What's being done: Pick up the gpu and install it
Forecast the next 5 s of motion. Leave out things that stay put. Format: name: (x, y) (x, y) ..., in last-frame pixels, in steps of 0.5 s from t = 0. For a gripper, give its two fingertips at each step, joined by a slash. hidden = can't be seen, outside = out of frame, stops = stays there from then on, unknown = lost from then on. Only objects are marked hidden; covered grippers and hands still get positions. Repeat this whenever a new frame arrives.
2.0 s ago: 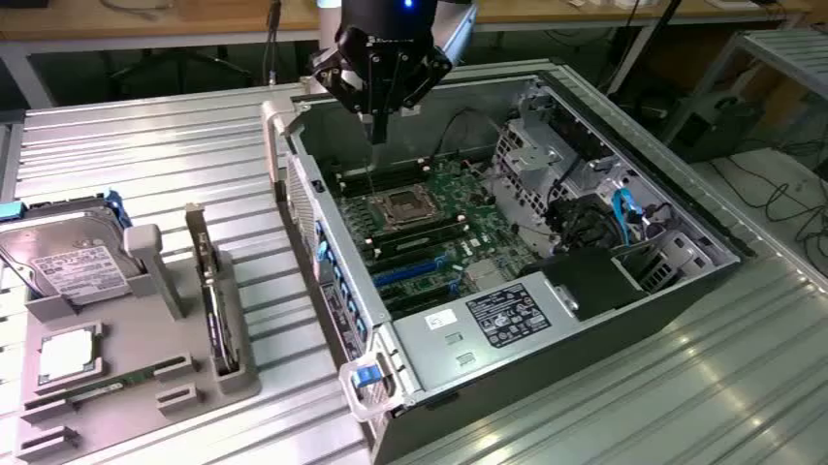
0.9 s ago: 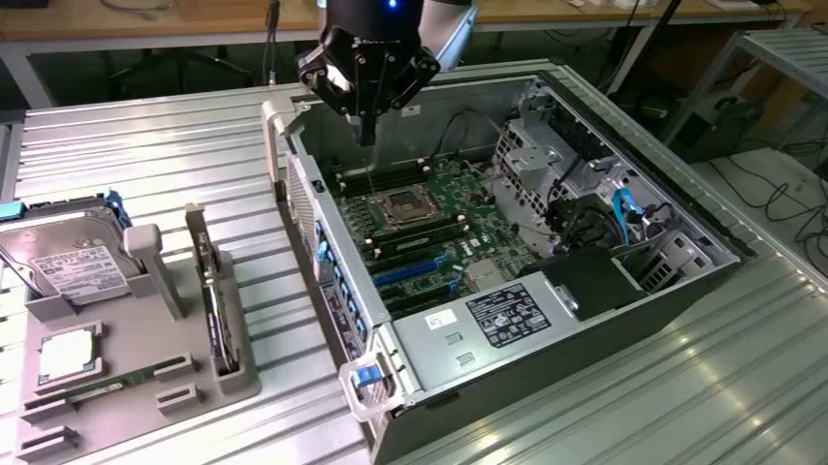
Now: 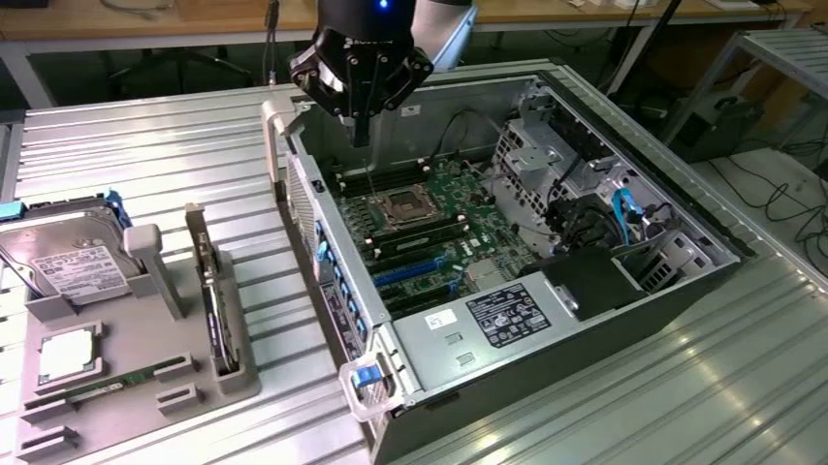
gripper: (359, 141)/(358, 141) (355, 141)/(355, 141) (350, 143)/(350, 143) (343, 144)/(343, 144) (338, 145)/(338, 145) (334, 146)/(334, 146) (330, 147)/(329, 147) (327, 148)/(326, 148) (323, 149)/(322, 149) (319, 150)/(318, 150) (315, 150)/(314, 150)

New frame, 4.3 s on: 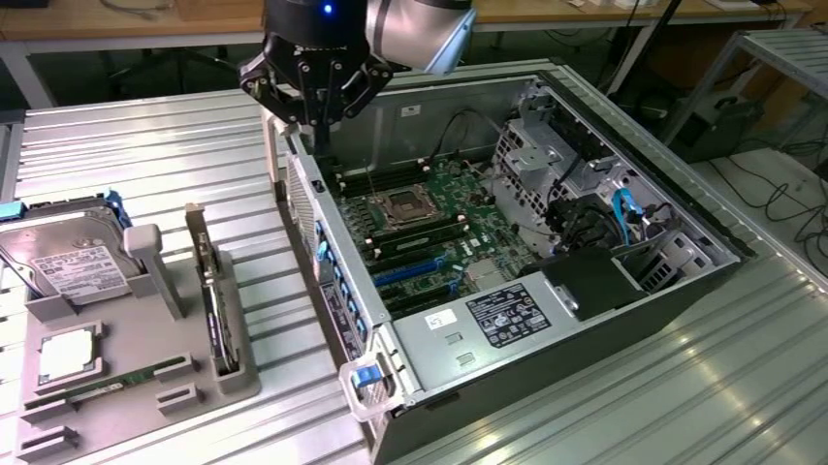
gripper: (321, 149)/(320, 149) (317, 150)/(316, 150) (313, 151)/(312, 151) (308, 152)/(307, 152) (304, 153)/(303, 153) (300, 154)/(299, 154) (296, 155)/(295, 155) (291, 155)/(290, 156) (287, 156)/(286, 156) (282, 157)/(281, 158) (277, 158)/(277, 158)

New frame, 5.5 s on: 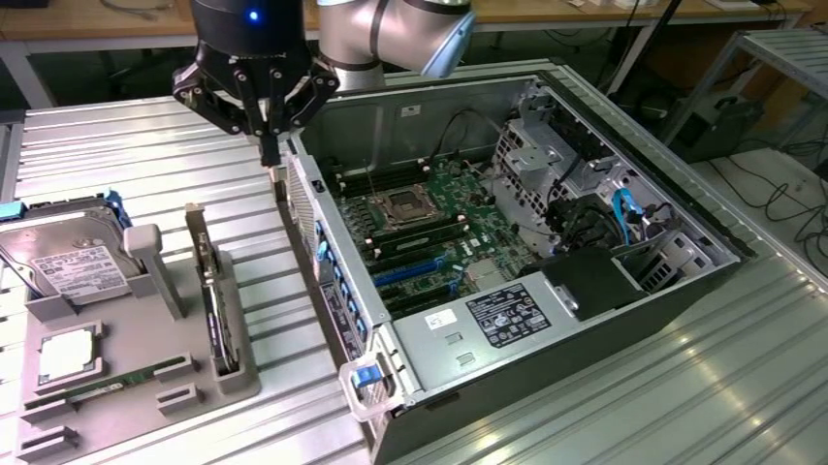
gripper: (272, 159)/(272, 159) (267, 161)/(266, 161) (263, 162)/(262, 162) (258, 163)/(258, 163) (254, 164)/(253, 164) (246, 165)/(245, 166) (239, 167)/(238, 168) (233, 171)/(233, 171) (226, 174)/(226, 175) (217, 177)/(217, 177) (207, 179)/(206, 179)

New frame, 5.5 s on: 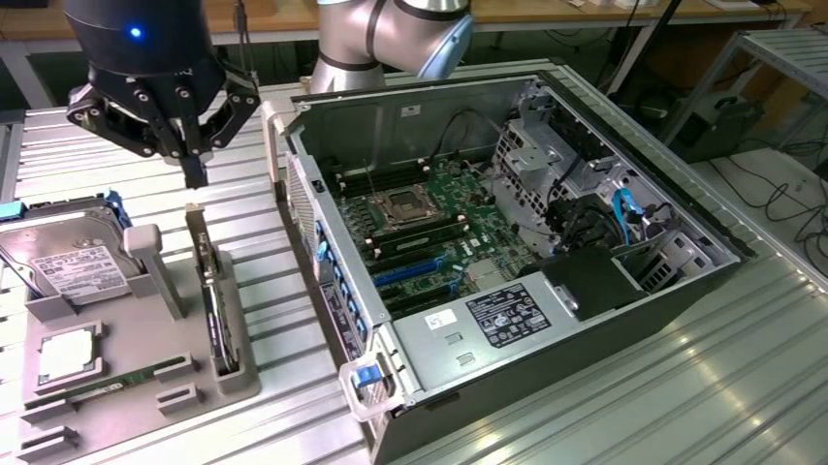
gripper: (198, 181)/(198, 181) (185, 184)/(184, 185) (175, 189)/(175, 189) (174, 190)/(173, 190) (174, 190)/(173, 190) (174, 190)/(173, 190) (185, 188)/(162, 192) (193, 186)/(152, 193) (205, 188)/(141, 199) (207, 200)/(143, 212) (207, 201)/(143, 212)

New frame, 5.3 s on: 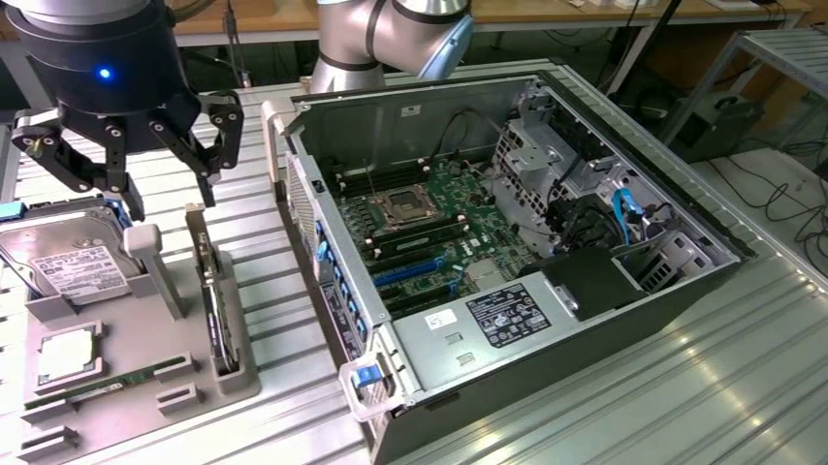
gripper: (207, 201)/(143, 213) (207, 202)/(144, 215) (208, 205)/(145, 217) (209, 206)/(146, 219) (209, 208)/(147, 221) (210, 210)/(148, 223) (210, 213)/(149, 225) (211, 214)/(150, 227) stops

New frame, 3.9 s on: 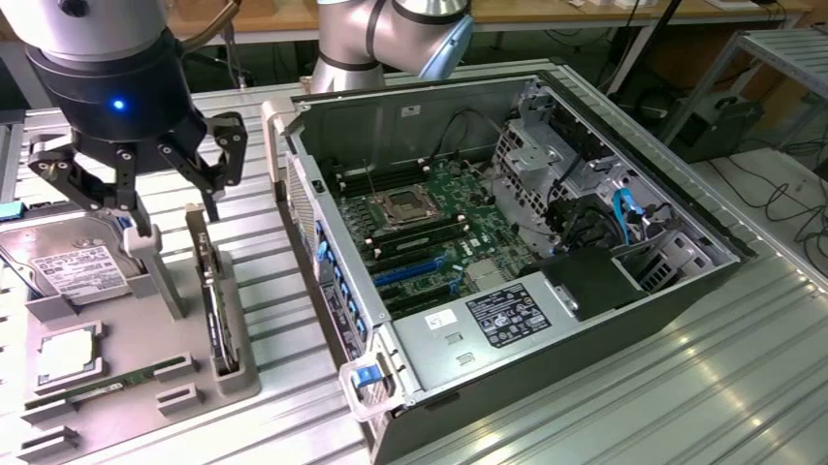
gripper: (211, 216)/(150, 229) (212, 218)/(151, 231) (212, 219)/(152, 232) (213, 221)/(153, 234) (213, 223)/(153, 236) (214, 224)/(154, 237) (214, 226)/(155, 240) (216, 233)/(157, 248) (217, 240)/(158, 255) stops

